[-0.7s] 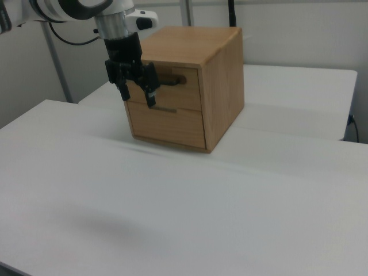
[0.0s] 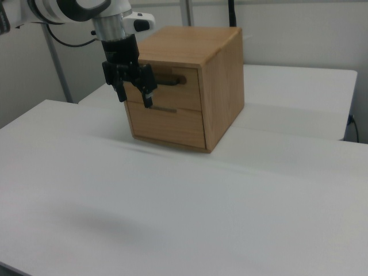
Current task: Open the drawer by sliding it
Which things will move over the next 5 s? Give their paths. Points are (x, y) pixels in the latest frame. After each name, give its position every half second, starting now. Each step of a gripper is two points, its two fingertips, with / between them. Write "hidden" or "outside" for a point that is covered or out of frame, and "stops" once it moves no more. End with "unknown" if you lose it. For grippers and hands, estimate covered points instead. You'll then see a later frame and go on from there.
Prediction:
gripper: (149, 106)/(126, 101) (152, 108)/(129, 103) (154, 110)/(131, 105) (155, 115)/(132, 110) (141, 112)/(117, 108) (142, 112)/(119, 108) (149, 114)/(125, 110) (151, 100)/(126, 99) (158, 88)/(128, 95) (165, 82)/(137, 96) (161, 66)/(139, 86)

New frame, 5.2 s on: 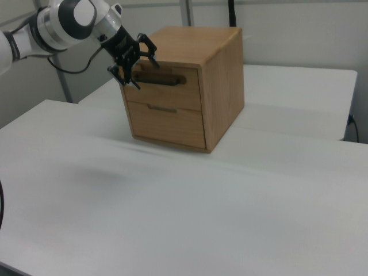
wooden drawer with black handle: (163, 87) (163, 87) (163, 87) (163, 87) (162, 87) (162, 88) (161, 88) (159, 91) (153, 97) (148, 102) (144, 105)
gripper: (158, 68)/(140, 88) (156, 73)/(144, 91) (154, 75)/(144, 91) (156, 80)/(148, 95) (150, 80)/(146, 89) (151, 81)/(146, 90) (153, 83)/(150, 90) (146, 89)/(144, 93) (133, 97)/(131, 101) (122, 105)/(119, 109) (110, 108)/(104, 115)

